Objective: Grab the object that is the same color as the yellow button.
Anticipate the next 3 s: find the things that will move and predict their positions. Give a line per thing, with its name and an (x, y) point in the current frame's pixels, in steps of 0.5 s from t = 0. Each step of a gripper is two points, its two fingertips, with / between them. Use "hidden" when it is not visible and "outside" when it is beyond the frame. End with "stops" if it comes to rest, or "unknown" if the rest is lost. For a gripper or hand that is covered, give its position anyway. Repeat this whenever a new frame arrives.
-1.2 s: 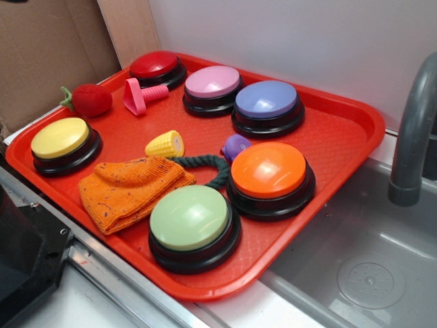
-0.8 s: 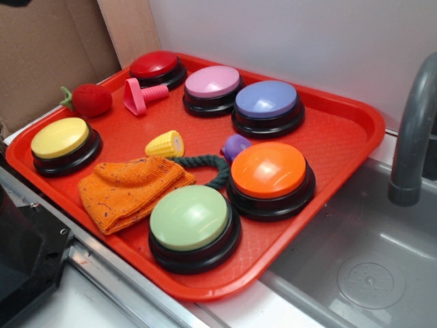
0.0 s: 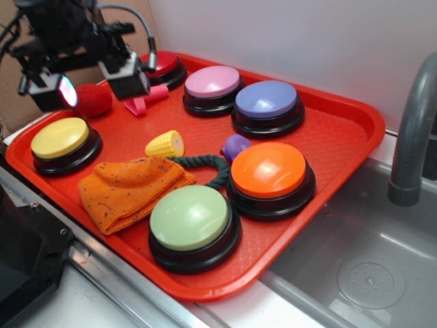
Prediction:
yellow toy corn: (165, 146) (165, 146) (167, 146) (168, 143) (165, 141) (149, 98) (130, 23)
robot's right gripper: (76, 106)/(134, 95) (130, 145)/(181, 130) (153, 159)/(200, 144) (154, 159)/(199, 145) (154, 156)/(196, 145) (139, 113)/(181, 113) (115, 33)/(156, 34)

